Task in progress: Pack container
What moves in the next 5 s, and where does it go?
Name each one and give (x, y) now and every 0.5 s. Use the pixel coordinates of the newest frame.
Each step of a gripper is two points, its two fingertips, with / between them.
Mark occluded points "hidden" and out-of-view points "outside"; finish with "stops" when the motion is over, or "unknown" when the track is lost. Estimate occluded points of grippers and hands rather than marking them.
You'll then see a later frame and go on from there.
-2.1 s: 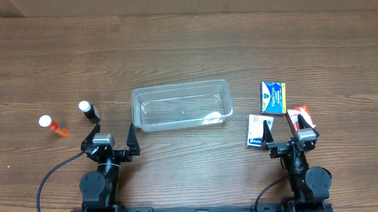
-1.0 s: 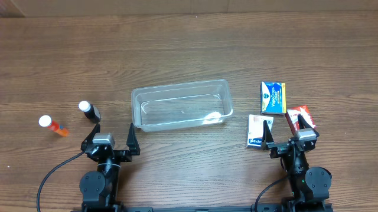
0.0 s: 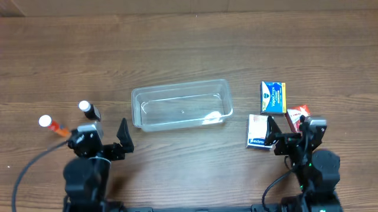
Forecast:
dark bottle with white cap: (90, 112) (90, 112) (90, 112) (90, 112) (90, 112) (101, 101) (118, 95) (134, 98) (140, 99) (137, 100) (136, 100)
clear plastic container: (182, 105) (182, 105) (182, 105) (182, 105) (182, 105) (182, 105) (181, 104) (178, 103) (178, 102) (175, 102) (174, 102)
robot's left gripper: (90, 123)/(124, 119) (89, 120)/(124, 113) (74, 110)/(102, 96) (76, 117)/(97, 108) (77, 110)/(96, 102) (87, 113)/(92, 111) (136, 96)/(143, 96) (135, 94)/(141, 93) (136, 93)/(142, 93) (129, 100)/(154, 99) (78, 86)/(114, 74)
robot's right gripper: (267, 120)/(298, 118) (264, 113)/(295, 114) (274, 113)/(305, 119) stops

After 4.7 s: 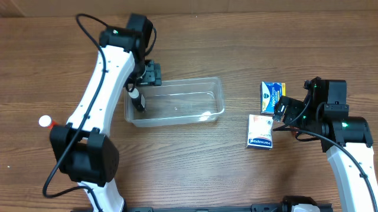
orange tube with white cap: (54, 126) (54, 126) (54, 126) (54, 126) (57, 128) (101, 115) (130, 109) (132, 112) stops
robot's left gripper: (125, 86)/(153, 85) (17, 115)/(51, 88) (30, 135)/(54, 111) (47, 133)/(58, 124) (54, 130)/(59, 125) (103, 104)/(110, 102) (128, 112)/(135, 110) (133, 115)/(139, 113) (130, 117)/(146, 114) (95, 85)/(130, 77) (59, 99)/(90, 81)

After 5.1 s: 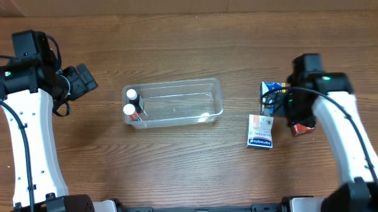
white Hansaplast box: (260, 131) (260, 131) (261, 129) (265, 117) (258, 110) (235, 108) (212, 107) (203, 106) stops
blue VapoDrops box: (273, 98) (273, 98) (273, 98) (273, 98) (273, 98) (273, 98) (273, 98) (273, 94) (273, 89) (273, 83) (215, 87)
robot's right gripper: (263, 118)/(293, 123) (251, 133)/(279, 137) (246, 138)/(273, 141) (251, 138)/(270, 140) (225, 96)/(245, 94) (193, 110)/(211, 106) (195, 112)/(218, 106) (270, 80)/(301, 81) (260, 105)/(287, 105) (261, 108)/(281, 108) (193, 96)/(216, 91)

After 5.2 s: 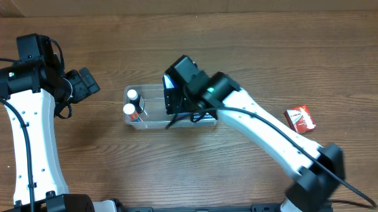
blue VapoDrops box: (177, 91) (178, 105) stops
red medicine box: (300, 120) (300, 120) (300, 120) (300, 120) (300, 120) (299, 120) (297, 119) (260, 87) (205, 103) (202, 105) (203, 105)
robot's right gripper: (171, 108)/(193, 103) (167, 115)/(194, 110) (227, 77)/(260, 78) (297, 106)/(329, 108) (292, 117)/(319, 111) (282, 129)/(307, 123) (286, 125)/(302, 121) (233, 86)/(251, 82) (197, 109)/(215, 106) (204, 109)/(208, 108) (204, 112)/(205, 111)

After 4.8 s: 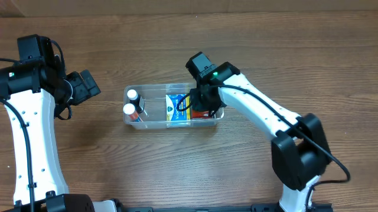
robot's left gripper: (65, 107)/(96, 90) (65, 107)/(96, 91) (95, 84)/(128, 81) (87, 112)/(123, 112) (89, 139)/(125, 138) (90, 139)/(125, 138) (90, 139)/(125, 138) (90, 139)/(125, 138) (94, 135)/(128, 135) (94, 126)/(126, 124) (94, 126)/(126, 124)
robot's right gripper: (203, 110)/(204, 109) (207, 110)/(208, 109) (263, 57)/(295, 63) (273, 93)/(305, 100) (274, 126)/(305, 133) (262, 126)/(294, 119) (255, 128)/(286, 117) stops

